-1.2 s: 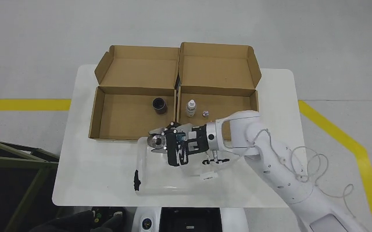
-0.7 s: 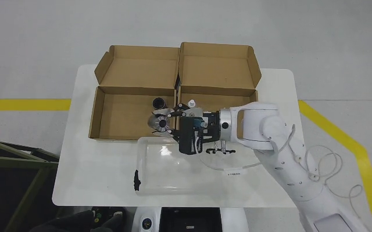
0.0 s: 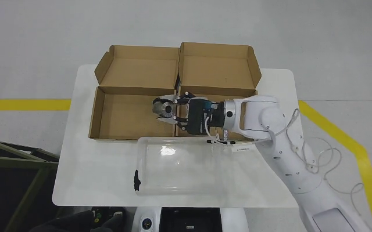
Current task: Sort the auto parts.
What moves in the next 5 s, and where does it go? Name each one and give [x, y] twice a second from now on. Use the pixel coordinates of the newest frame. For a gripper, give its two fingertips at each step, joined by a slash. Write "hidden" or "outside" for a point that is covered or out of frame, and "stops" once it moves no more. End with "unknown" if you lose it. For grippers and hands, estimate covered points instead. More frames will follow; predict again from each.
silver metal bushing: [167, 110] [156, 108] [150, 113] [151, 119] hidden hidden hidden hidden [155, 124] stops
robot's right gripper: [158, 117]/[159, 102] [149, 115]/[150, 102] [145, 119]/[145, 108] [146, 125]/[145, 116] [150, 128]/[149, 119] [152, 129]/[151, 120] [152, 130]/[151, 119] [149, 129]/[147, 114] [140, 126]/[138, 107] [151, 124]/[151, 101] [178, 129]/[185, 95]

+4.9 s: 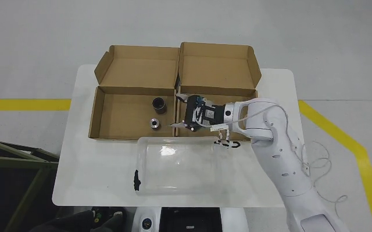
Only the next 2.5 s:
robot's right gripper: [172, 128]/[177, 97] [202, 130]/[216, 95] [236, 134]/[260, 100] [256, 130]/[287, 99] stops

